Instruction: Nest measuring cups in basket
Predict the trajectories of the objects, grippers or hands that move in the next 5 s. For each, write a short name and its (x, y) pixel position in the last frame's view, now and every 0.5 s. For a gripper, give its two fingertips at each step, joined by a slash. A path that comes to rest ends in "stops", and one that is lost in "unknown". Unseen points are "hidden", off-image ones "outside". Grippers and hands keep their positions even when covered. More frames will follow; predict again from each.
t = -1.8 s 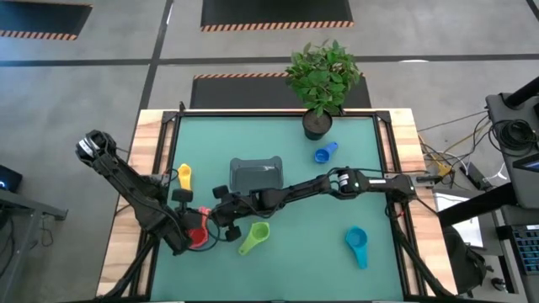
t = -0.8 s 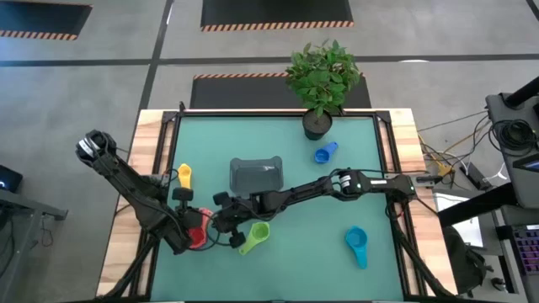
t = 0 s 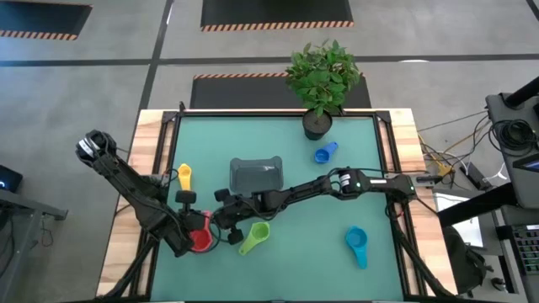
light blue measuring cup: (357, 245) (357, 245) (357, 245) (357, 245) (357, 245) (357, 245) (357, 245) hidden hidden hidden (302, 229)
robot's left gripper: (198, 219)/(198, 219) (200, 218)/(200, 218) (216, 215)/(216, 215) (214, 211)/(214, 211) stops
robot's right gripper: (210, 220)/(210, 220) (217, 223)/(217, 223) (243, 232)/(243, 232) (262, 232)/(262, 232) (280, 228)/(280, 228) (312, 228)/(312, 228) (339, 238)/(342, 236) (348, 251)/(356, 245) (349, 248)/(351, 246) (339, 243)/(339, 243) (295, 229)/(295, 229)

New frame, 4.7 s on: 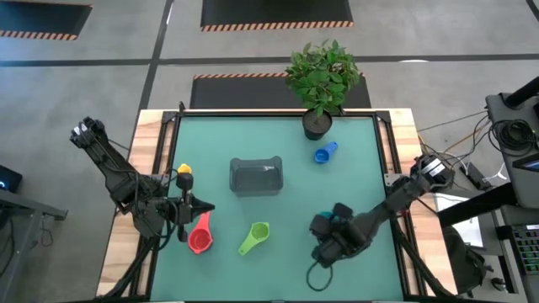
light blue measuring cup: (330, 227) (283, 231) (272, 241) (273, 241) (273, 242) (273, 242) (274, 242) (273, 243) (272, 244) (267, 243) (254, 234)
robot's left gripper: (215, 207)/(215, 207) (218, 216)/(218, 216) (228, 243)/(226, 248) (248, 239)/(244, 251) (262, 240)/(257, 251) (267, 240)/(263, 250) (266, 242)/(265, 246) (266, 244)/(266, 244) (266, 244)/(266, 244) (263, 243)/(263, 243) (253, 235)/(253, 235)
robot's right gripper: (322, 234)/(322, 234) (280, 240)/(280, 240) (273, 253)/(273, 253) (273, 253)/(273, 253) (273, 253)/(273, 253) (275, 253)/(275, 253) (275, 253)/(275, 253) (274, 252)/(273, 251) (274, 252)/(271, 248) (276, 249)/(274, 245) (284, 235)/(281, 231)

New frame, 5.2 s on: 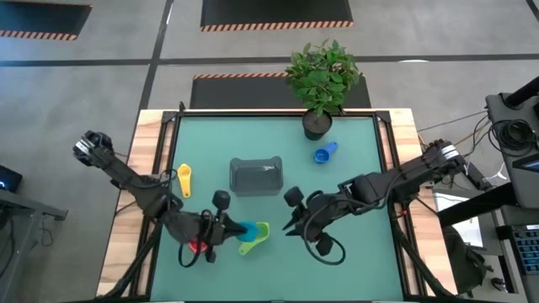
light blue measuring cup: (248, 230) (230, 230) (211, 230) (203, 230) (200, 229) (200, 229) (200, 226) (196, 233) stops
robot's left gripper: (247, 230)/(247, 230) (220, 226)/(220, 226) (210, 236)/(210, 236) (204, 237)/(204, 237) (203, 238)/(203, 238) (203, 238)/(203, 238) (202, 238)/(202, 239) (201, 240)/(201, 242) (198, 238)/(198, 240) (196, 233)/(196, 235) (183, 231)/(183, 234)

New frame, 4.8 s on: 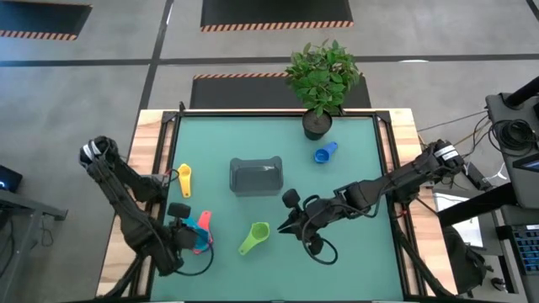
robot's left gripper: (187, 235)/(187, 237) (184, 228)/(183, 230) (190, 222)/(190, 224) (186, 218)/(186, 220) (189, 220)/(189, 222) (195, 220)/(195, 222) (192, 217)/(191, 219) (195, 221)/(195, 223) (198, 220)/(198, 222) (198, 221)/(198, 223) (214, 223)/(214, 225)

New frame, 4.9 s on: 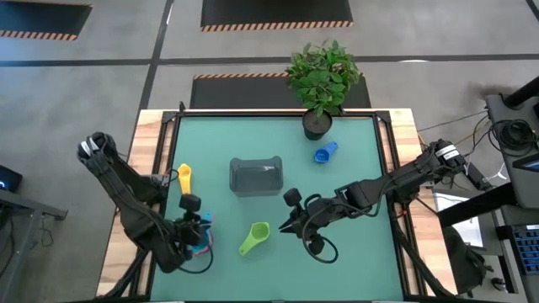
robot's left gripper: (211, 222)/(211, 225) (218, 216)/(218, 219) (218, 205)/(218, 207) (221, 211)/(221, 213) (231, 218)/(232, 225) (242, 231)/(242, 240) (247, 236)/(246, 245) (247, 236)/(246, 244) (247, 235)/(246, 243) (247, 235)/(246, 243) (245, 227)/(244, 236)
robot's right gripper: (279, 231)/(278, 230) (278, 225)/(278, 224) (283, 217)/(283, 216) (279, 228)/(279, 221) (275, 231)/(275, 222) (265, 233)/(266, 224) (259, 228)/(259, 220) (257, 227)/(257, 220) (258, 224)/(258, 222) (258, 224)/(258, 224) (271, 215)/(271, 215)

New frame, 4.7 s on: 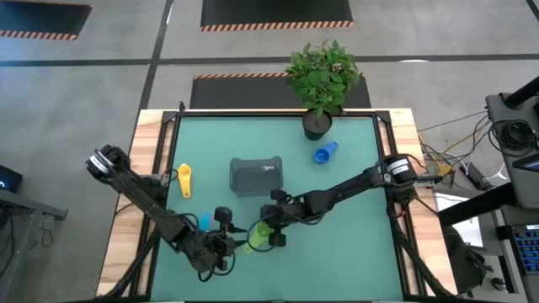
green measuring cup: (259, 236) (263, 226) (266, 216) (265, 205) (255, 202) (254, 201) (253, 198) (248, 200) (236, 210) (215, 227) (195, 245)
robot's left gripper: (247, 231)/(247, 240) (241, 224)/(241, 233) (237, 214)/(238, 223) (242, 206)/(244, 222) (243, 204)/(247, 220) (243, 204)/(245, 212) (244, 207)/(244, 207) (240, 211)/(240, 211) (226, 224)/(226, 224) (198, 235)/(198, 235) (192, 240)/(192, 240)
robot's right gripper: (261, 222)/(261, 222) (276, 211)/(276, 211) (278, 200)/(278, 200) (275, 192)/(275, 192) (267, 190)/(267, 189) (267, 189)/(267, 189) (263, 191)/(266, 188) (263, 195)/(270, 186) (272, 195)/(280, 185) (276, 190)/(284, 180) (277, 186)/(284, 177)

